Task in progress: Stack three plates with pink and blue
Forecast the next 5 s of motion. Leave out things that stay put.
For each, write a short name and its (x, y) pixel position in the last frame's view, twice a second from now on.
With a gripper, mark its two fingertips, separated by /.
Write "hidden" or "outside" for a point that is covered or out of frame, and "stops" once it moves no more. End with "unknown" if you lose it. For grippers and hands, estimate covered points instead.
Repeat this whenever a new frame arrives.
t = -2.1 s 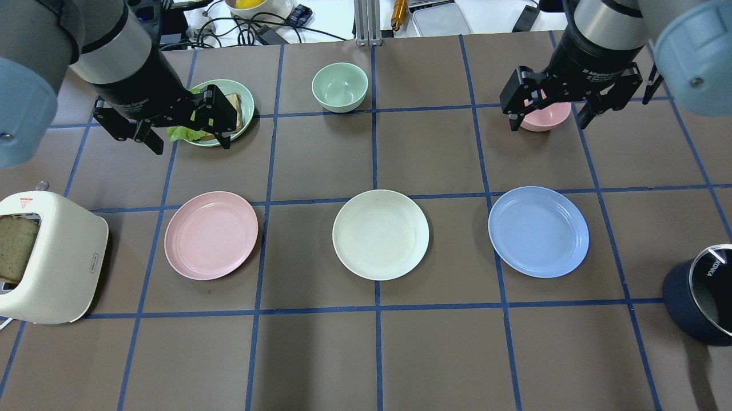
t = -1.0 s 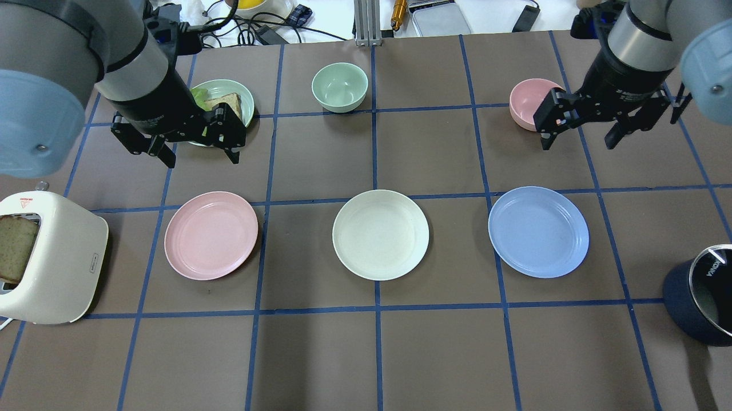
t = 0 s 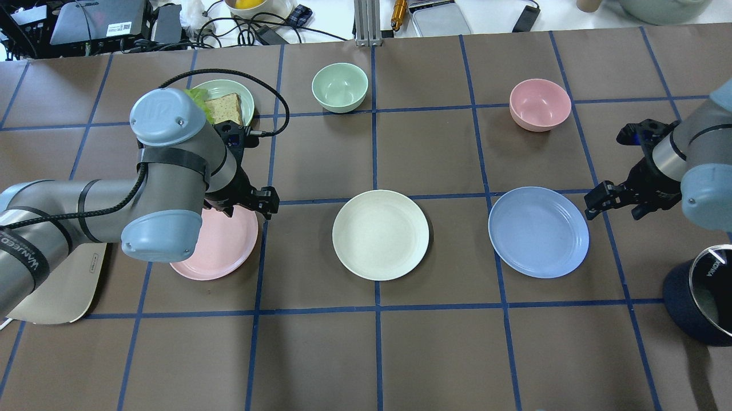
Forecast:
pink plate: (212, 235) (212, 235) (212, 235) (212, 235) (212, 235) (212, 233) (214, 227) (234, 215) (277, 193) (304, 206) (331, 219)
blue plate: (539, 232) (539, 232) (539, 232) (538, 232) (536, 232) (548, 212) (551, 203) (549, 199) stops
robot's left gripper: (232, 211)/(269, 214) (243, 223)/(270, 226) (241, 227)/(262, 229) (245, 230)/(264, 233) (250, 234)/(267, 236) (256, 235)/(261, 236) (255, 234)/(257, 234) (272, 221)/(274, 221) (316, 211)/(318, 211) (358, 223)/(360, 224) (382, 233)/(384, 234)
robot's right gripper: (590, 214)/(633, 215) (569, 225)/(607, 227) (566, 231)/(597, 233) (575, 235)/(580, 236) (581, 231)/(584, 232) (595, 209)/(598, 209) (597, 202)/(599, 202) (596, 196)/(598, 196) stops

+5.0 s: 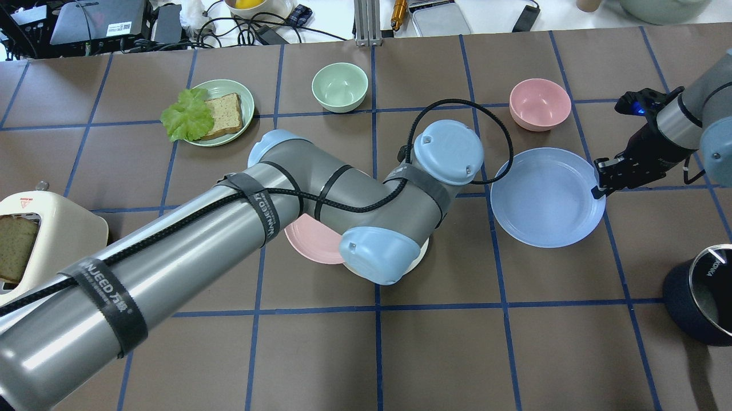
pink plate: (331, 219) (348, 228) (367, 236) (372, 236) (377, 236) stops
blue plate: (548, 198) (548, 199) (549, 200) (549, 202) (550, 202) (550, 203) (548, 205) (543, 207) (519, 206) (494, 205) (466, 203)
robot's left gripper: (382, 233)/(384, 234) (403, 242)/(405, 242) (415, 245)/(416, 246) (426, 243)/(428, 244) (427, 244)/(428, 244) (425, 246)/(427, 247) (415, 240)/(437, 248) (406, 219)/(444, 232) (361, 172)/(408, 189) (295, 126)/(346, 144) (242, 103)/(297, 117)
robot's right gripper: (595, 196)/(597, 196) (594, 197)/(597, 197) (595, 198)/(598, 199) (595, 200)/(597, 200) (594, 201)/(597, 201) (594, 201)/(597, 201) (594, 201)/(597, 201) (585, 207)/(587, 208) (554, 217)/(557, 218) (536, 210)/(539, 210) (495, 206)/(497, 206)

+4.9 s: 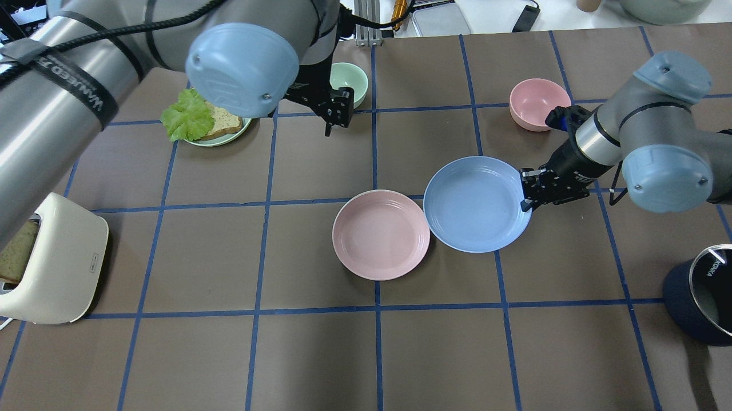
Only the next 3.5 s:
blue plate: (477, 204) (437, 202) (391, 217) (383, 223) (382, 226) stops
robot's left gripper: (258, 107)/(311, 123) (202, 91)/(260, 104) (170, 90)/(230, 97) (164, 107)/(222, 115) (158, 124)/(216, 132) (153, 122)/(211, 130) (152, 122)/(211, 126) (152, 121)/(213, 119)
robot's right gripper: (508, 207)/(510, 207) (461, 214)/(463, 215) (436, 224)/(438, 225) (426, 227)/(430, 228) (417, 209)/(436, 214) (429, 166)/(472, 172) (493, 123)/(544, 119) (519, 113)/(582, 107)

